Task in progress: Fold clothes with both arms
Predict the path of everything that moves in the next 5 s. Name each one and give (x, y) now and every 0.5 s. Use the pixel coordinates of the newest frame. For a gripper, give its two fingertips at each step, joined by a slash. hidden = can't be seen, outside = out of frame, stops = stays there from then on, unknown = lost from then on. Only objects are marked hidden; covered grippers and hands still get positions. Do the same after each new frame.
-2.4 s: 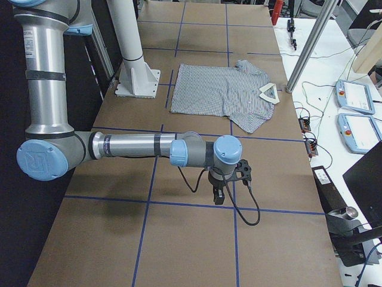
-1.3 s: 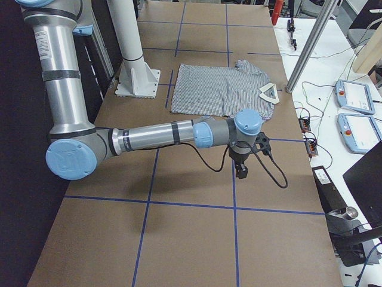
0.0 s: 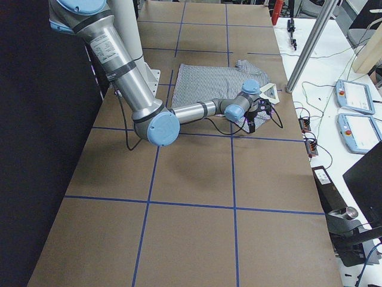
robot's left gripper: outside/(235, 5) outside/(235, 4) outside/(235, 4) outside/(235, 4) outside/(235, 4) outside/(234, 4) outside/(234, 4) (240, 1)/(237, 7) (242, 26)/(243, 31) (243, 45)/(246, 52) (242, 55)/(245, 62)
robot's right gripper: (248, 120)/(251, 133) (247, 123)/(250, 135) (248, 126)/(250, 135) (249, 130)/(249, 130) (249, 114)/(249, 114) (245, 96)/(245, 96) (249, 93)/(249, 93) (250, 91)/(251, 95) (246, 86)/(248, 97) (240, 91)/(242, 104) (240, 94)/(242, 107)

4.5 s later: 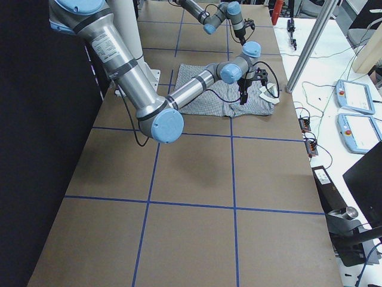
robot's left gripper: (243, 45)/(246, 52) (242, 55)/(245, 62) (243, 57)/(246, 64) (244, 59)/(246, 64) (246, 62)/(246, 62) (248, 61)/(248, 61) (250, 63)/(250, 63) (248, 73)/(248, 73) (249, 75)/(251, 77) (240, 67)/(244, 73) (224, 48)/(225, 53)
robot's right gripper: (240, 91)/(242, 104) (240, 94)/(242, 107) (240, 94)/(242, 106) (240, 94)/(242, 107) (240, 95)/(241, 108) (240, 96)/(241, 109) (239, 98)/(241, 111) (239, 100)/(240, 113) (238, 100)/(240, 113) (233, 100)/(233, 113) (209, 100)/(207, 113)

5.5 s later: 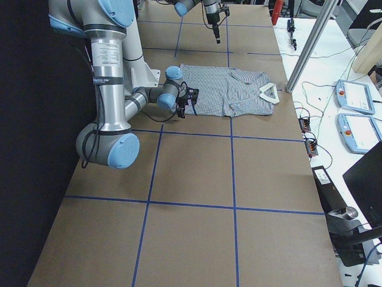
robot's left gripper: (218, 39)/(219, 44) (218, 39)/(219, 44) (218, 38)/(219, 43) (218, 38)/(219, 43) (218, 38)/(219, 43) (218, 39)/(219, 44) (217, 39)/(218, 44) (198, 49)/(201, 54) (183, 57)/(187, 64) (179, 61)/(183, 68) (180, 62)/(183, 68)
robot's right gripper: (187, 106)/(184, 118) (176, 106)/(173, 118) (175, 106)/(172, 116) (175, 107)/(173, 115) (176, 108)/(174, 116) (176, 109)/(175, 113) (176, 110)/(176, 110) (179, 103)/(179, 103) (179, 98)/(179, 99) stops

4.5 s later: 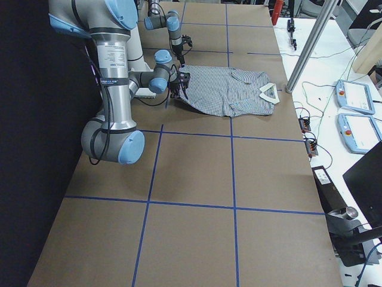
striped polo shirt: (226, 90) (226, 90) (226, 90) (226, 90) (222, 87) (218, 86) (218, 87) (218, 89) (223, 89) (230, 88) (231, 89)
robot's left gripper: (179, 61)/(183, 68) (180, 62)/(183, 68) (182, 64)/(184, 68) (183, 66)/(183, 66) (180, 58)/(180, 58) (170, 52)/(170, 52) (173, 50)/(173, 50) (198, 45)/(198, 46) (220, 47)/(220, 47) (237, 52)/(237, 52) (239, 56)/(239, 56)
robot's right gripper: (179, 98)/(179, 98) (179, 98)/(179, 98) (179, 98)/(179, 98) (179, 99)/(179, 99) (176, 96)/(176, 96) (162, 88)/(162, 88) (170, 88)/(170, 88) (201, 90)/(201, 90) (229, 90)/(229, 91) (248, 96)/(248, 97) (252, 105)/(252, 105)

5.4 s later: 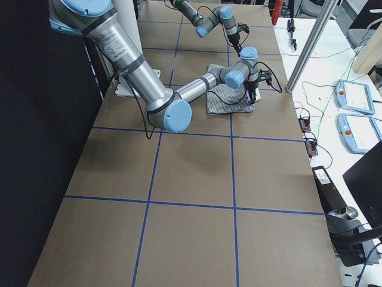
striped polo shirt: (231, 89) (231, 90) (231, 90) (231, 90) (231, 90) (231, 90) (231, 90) (230, 91) (222, 96) (207, 101) (198, 104)
robot's left gripper: (240, 57)/(240, 57) (241, 57)/(241, 58) (240, 55)/(243, 59) (238, 53)/(243, 58) (238, 52)/(243, 57) (238, 52)/(242, 57) (238, 52)/(242, 57) (238, 52)/(242, 57) (238, 52)/(242, 57) (237, 52)/(242, 57) (230, 56)/(234, 61)
robot's right gripper: (253, 103)/(253, 103) (252, 100)/(253, 100) (251, 98)/(252, 104) (233, 97)/(234, 109) (216, 103)/(217, 115) (213, 106)/(214, 117) (213, 111)/(213, 115) (212, 113)/(212, 113) (200, 114)/(200, 114) (169, 113)/(169, 113) (158, 108)/(157, 111)

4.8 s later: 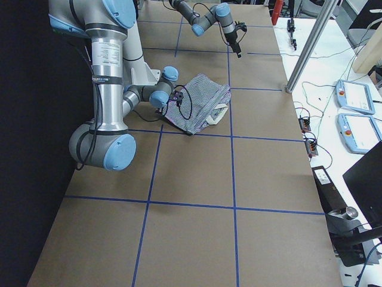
striped polo shirt: (198, 104) (197, 104) (196, 105) (196, 105) (196, 105) (196, 105) (202, 100) (211, 92) (220, 86) (222, 86) (225, 87)
robot's left gripper: (235, 53)/(239, 58) (216, 64)/(221, 69) (201, 72)/(207, 77) (200, 72)/(206, 78) (198, 75)/(202, 79) (199, 77)/(199, 77) (206, 72)/(206, 73) (225, 65)/(225, 66) (244, 67)/(244, 67) (253, 71)/(253, 71) (255, 66)/(258, 71)
robot's right gripper: (159, 112)/(159, 112) (166, 99)/(164, 107) (178, 90)/(176, 102) (180, 89)/(177, 102) (180, 89)/(177, 102) (180, 89)/(177, 102) (181, 89)/(178, 102) (184, 88)/(181, 100) (188, 86)/(186, 98) (190, 86)/(187, 98) (194, 85)/(192, 97)

